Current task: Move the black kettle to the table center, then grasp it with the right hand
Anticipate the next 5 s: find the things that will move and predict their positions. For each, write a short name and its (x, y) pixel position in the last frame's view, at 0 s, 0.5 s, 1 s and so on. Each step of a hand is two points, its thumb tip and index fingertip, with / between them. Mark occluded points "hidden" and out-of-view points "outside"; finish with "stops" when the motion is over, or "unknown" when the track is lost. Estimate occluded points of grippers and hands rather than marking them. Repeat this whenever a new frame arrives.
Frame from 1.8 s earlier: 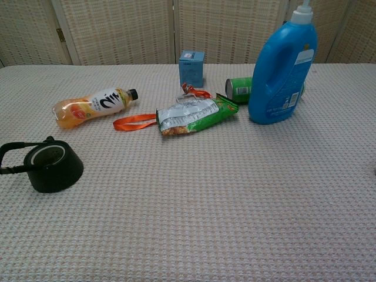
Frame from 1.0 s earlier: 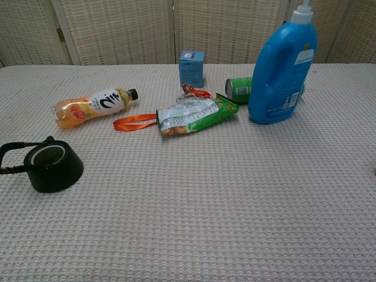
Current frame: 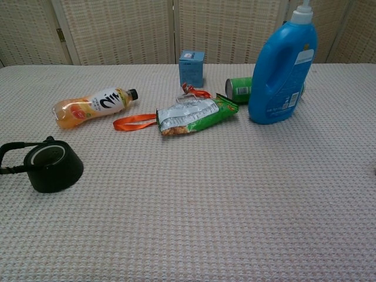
black kettle: (51, 165) (51, 165) (51, 165) (51, 165) (54, 163) (67, 161) (107, 154) (163, 148) (217, 153) (251, 160) (251, 168)
left robot hand: outside outside (2, 172)/(26, 139) (12, 169)/(30, 145) (23, 162)/(41, 144) (45, 144)/(60, 135) (98, 123)/(109, 119) (162, 113)/(174, 111) (214, 116)/(225, 115) (247, 123)/(256, 123) (250, 136)/(267, 130)

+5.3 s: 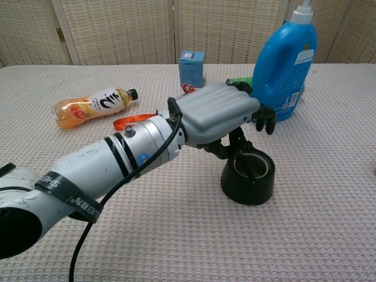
black kettle lid with brown knob: hidden hidden hidden hidden hidden hidden hidden (341, 149) (296, 152) (260, 156) (252, 161)
left robot hand: (242, 147)/(270, 133) (200, 159)/(250, 104) (118, 134)/(159, 73) (51, 111)/(82, 47) outside outside outside outside outside outside outside
right robot hand: outside outside outside outside outside outside outside (345, 164)/(327, 139) (301, 167)/(281, 142) (269, 169)/(242, 143) (267, 169)/(229, 140)

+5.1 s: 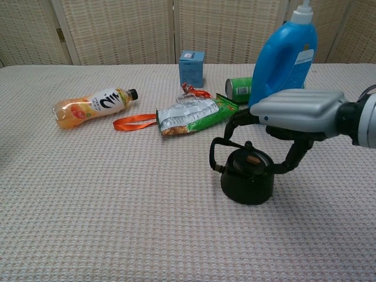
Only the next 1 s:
right robot hand: (266, 169)/(227, 140) (265, 183)/(231, 155) (275, 174)/(246, 145)

